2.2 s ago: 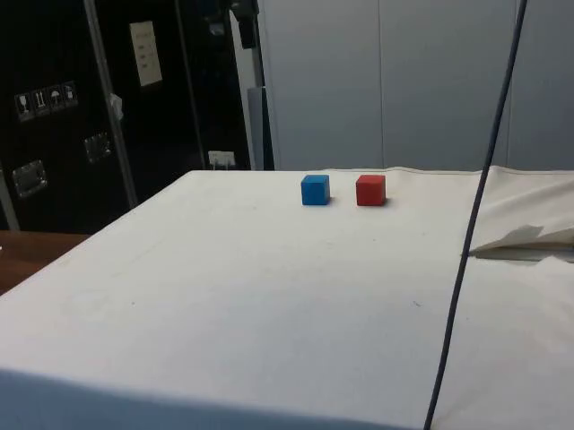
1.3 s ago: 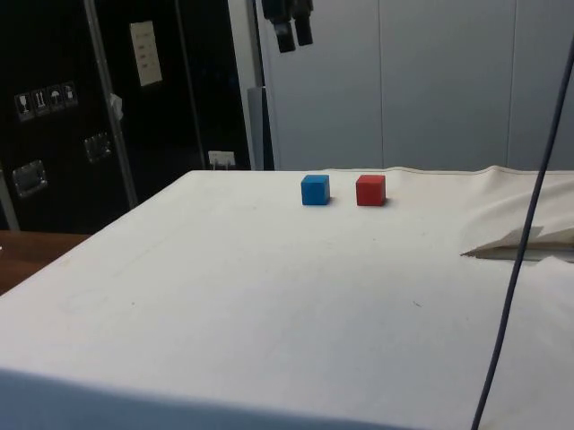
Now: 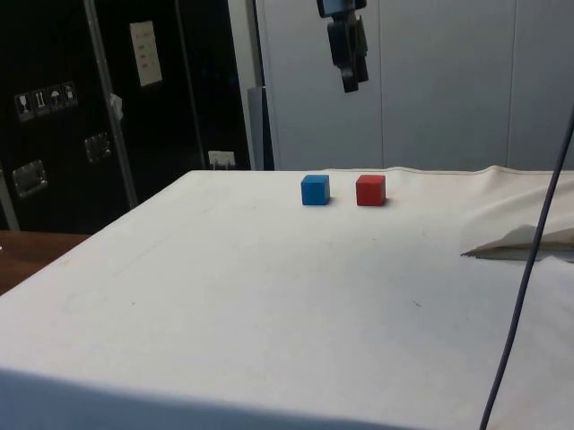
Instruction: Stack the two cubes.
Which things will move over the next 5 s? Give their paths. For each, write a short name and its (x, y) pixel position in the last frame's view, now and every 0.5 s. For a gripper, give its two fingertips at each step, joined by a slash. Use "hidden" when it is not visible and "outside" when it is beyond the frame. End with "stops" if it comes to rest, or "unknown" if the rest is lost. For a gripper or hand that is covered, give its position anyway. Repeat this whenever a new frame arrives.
robot gripper: (351, 90)/(361, 80) (356, 107)/(367, 96) (360, 124)/(371, 111) (366, 138)/(377, 123) (372, 151)/(384, 135) (370, 166)/(382, 149) (368, 177)/(381, 159) (367, 181)/(379, 163) (366, 186)/(377, 168) (366, 192)/(378, 174) (368, 195)/(376, 179)

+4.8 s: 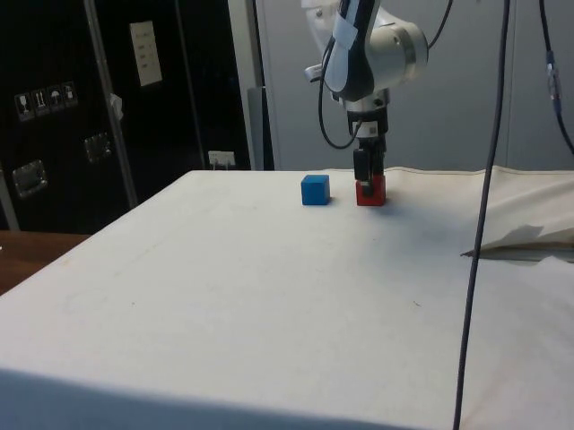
red cube: (371, 190) (372, 187) (361, 173) (351, 159) (336, 148) (323, 145) (316, 149) (314, 156) (314, 162) (314, 167) (313, 168)
robot gripper: (367, 194)/(378, 176) (370, 195)/(375, 183) (359, 180)/(364, 168) (347, 165)/(352, 153) (333, 154)/(338, 143) (320, 150)/(325, 139) (313, 154)/(318, 143) (311, 161)/(316, 150) (311, 169)/(316, 157) (310, 173)/(316, 160) (308, 172)/(317, 157)

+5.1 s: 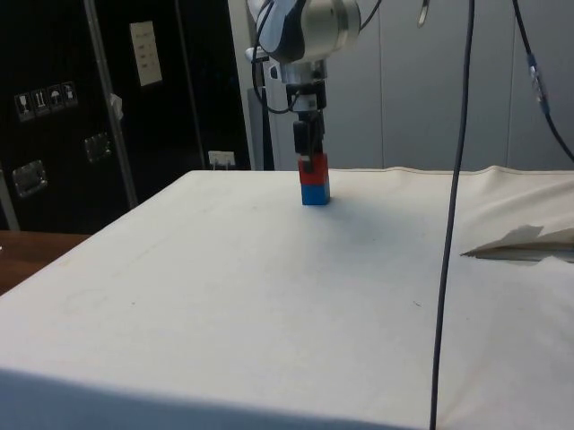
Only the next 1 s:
robot gripper: (308, 172)/(317, 156) (301, 149)/(311, 136) (296, 123)/(306, 114)

